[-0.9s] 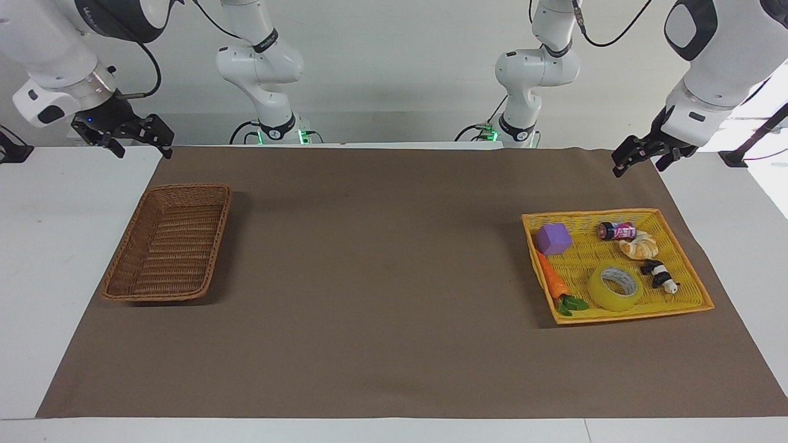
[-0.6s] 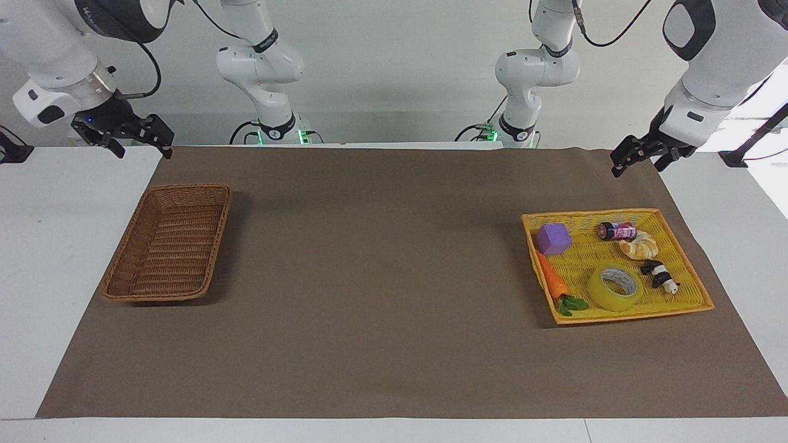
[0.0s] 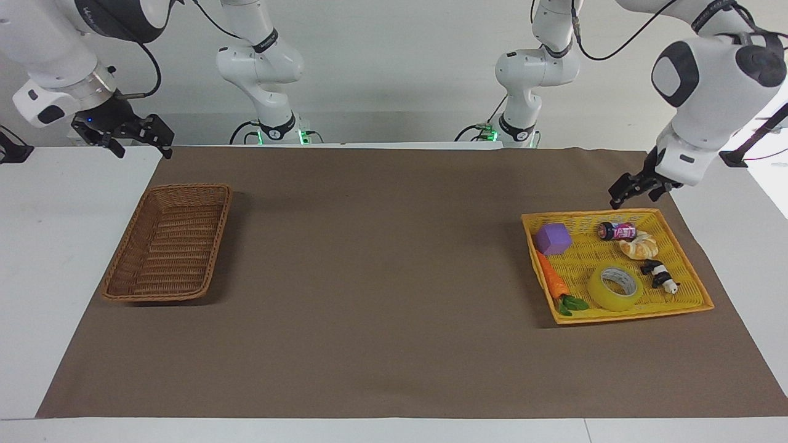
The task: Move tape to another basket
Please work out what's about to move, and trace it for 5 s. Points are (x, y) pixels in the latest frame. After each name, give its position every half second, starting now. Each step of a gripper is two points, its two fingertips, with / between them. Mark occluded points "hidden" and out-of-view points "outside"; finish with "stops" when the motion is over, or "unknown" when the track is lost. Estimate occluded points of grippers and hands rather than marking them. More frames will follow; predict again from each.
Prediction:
yellow tape roll: (614, 288) (614, 288) (614, 288) (614, 288) (613, 287) (608, 283) (481, 253) (434, 242) (430, 240) stops
robot's left gripper: (616, 206)/(652, 198) (632, 267)/(655, 258) (627, 285)/(651, 278) (618, 292)/(641, 288) (624, 292)/(631, 291) (612, 284)/(620, 283) (474, 256)/(482, 255) (443, 248)/(451, 247) stops
robot's right gripper: (124, 154)/(167, 155) (124, 154)/(167, 155) (124, 154)/(167, 155) (124, 154)/(167, 155) (124, 154)/(167, 155) (124, 154)/(167, 155) (124, 154)/(167, 155) (131, 158)/(174, 155) (219, 200)/(249, 181) (297, 238)/(311, 216) (380, 258)/(394, 241)

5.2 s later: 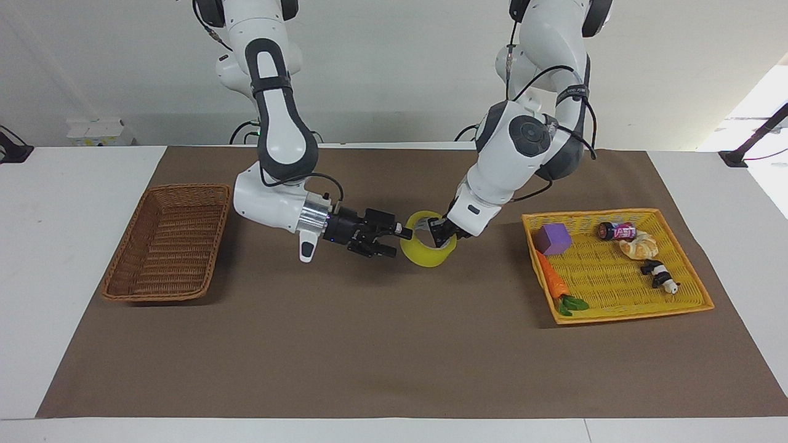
yellow tape roll: (427, 239) (427, 239) (427, 239) (426, 240) (425, 242) (418, 245) (276, 253) (177, 222) (176, 221) (187, 232) (184, 236)
robot's left gripper: (438, 245)/(446, 245) (438, 245)/(446, 245) (438, 245)/(446, 244) (437, 245)/(446, 244) (435, 235)/(469, 232) (538, 244)/(571, 234) (642, 238)/(674, 229) (640, 236)/(672, 228) (648, 189)/(685, 183) (625, 166)/(668, 161) (622, 166)/(664, 161)
robot's right gripper: (396, 253)/(411, 236) (403, 252)/(418, 236) (411, 249)/(421, 239) (411, 249)/(420, 239) (408, 251)/(418, 242) (402, 253)/(412, 244) (267, 264)/(273, 255) (154, 226)/(158, 216) (162, 230)/(167, 222) (174, 238)/(180, 230) (126, 239)/(155, 224)

